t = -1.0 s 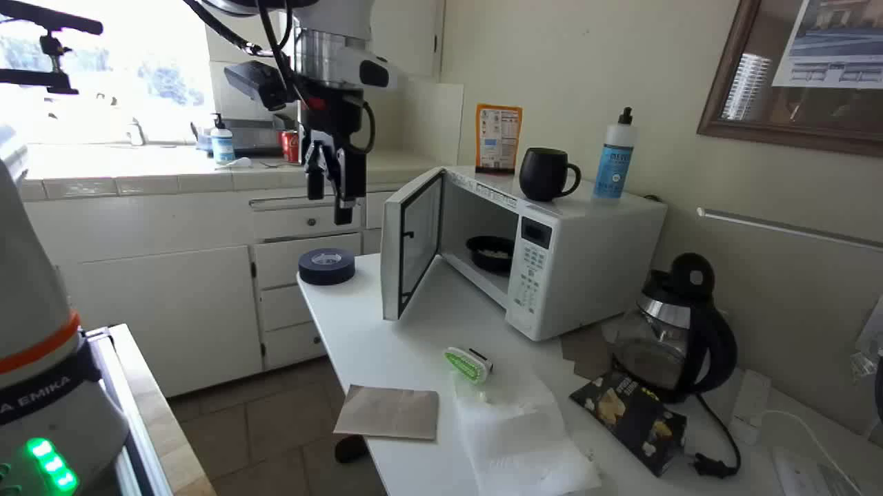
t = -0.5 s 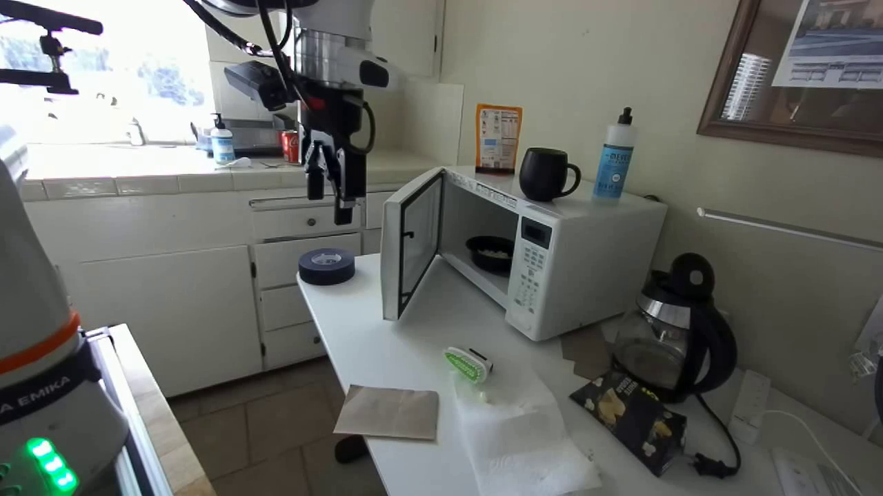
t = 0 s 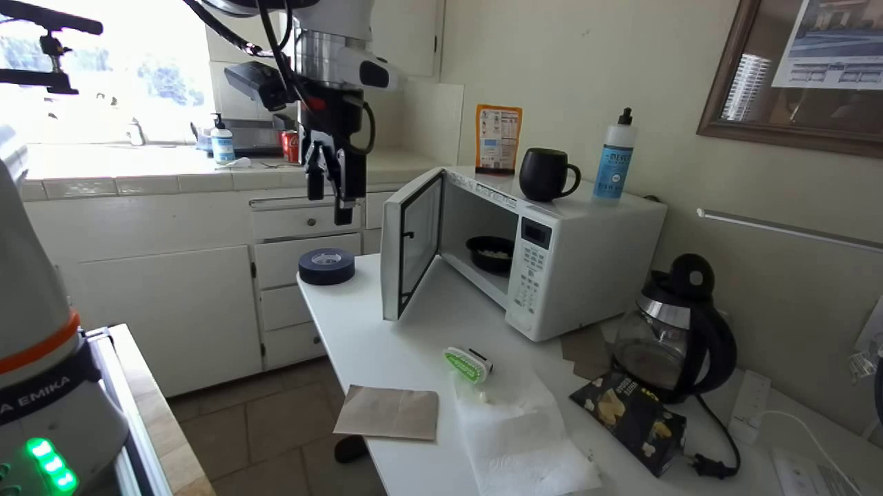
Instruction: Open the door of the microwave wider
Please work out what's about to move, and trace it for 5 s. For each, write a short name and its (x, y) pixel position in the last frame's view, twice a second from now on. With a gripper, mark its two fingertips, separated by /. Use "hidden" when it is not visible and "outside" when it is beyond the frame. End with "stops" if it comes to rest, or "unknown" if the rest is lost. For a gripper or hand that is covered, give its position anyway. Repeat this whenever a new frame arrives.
white microwave door: (415, 236) (415, 236) (415, 236) (415, 236) (415, 236) (415, 236) (408, 235) (397, 233) (387, 231) (380, 228) (377, 227)
gripper: (344, 224)/(317, 202) (344, 224)/(317, 202) (344, 223)/(317, 201) (346, 211)/(328, 182) (387, 201)/(378, 174) (413, 202)/(412, 193) (409, 209)/(409, 208) (382, 205)/(382, 205) (359, 196)/(358, 196) (343, 192)/(343, 192) (328, 185)/(328, 184)

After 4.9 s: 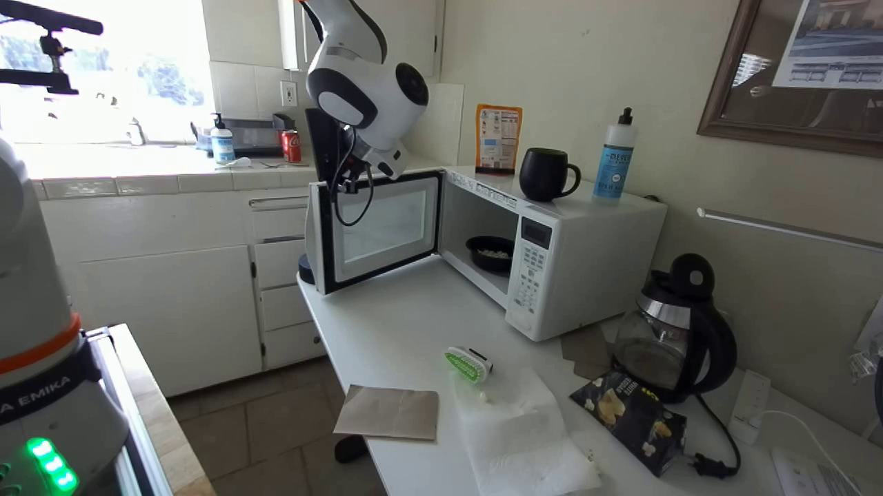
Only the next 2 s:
gripper: (330, 186)/(330, 185) (321, 182)/(321, 182) (321, 181)/(321, 181) (341, 165)/(336, 157) (348, 146)/(327, 135)

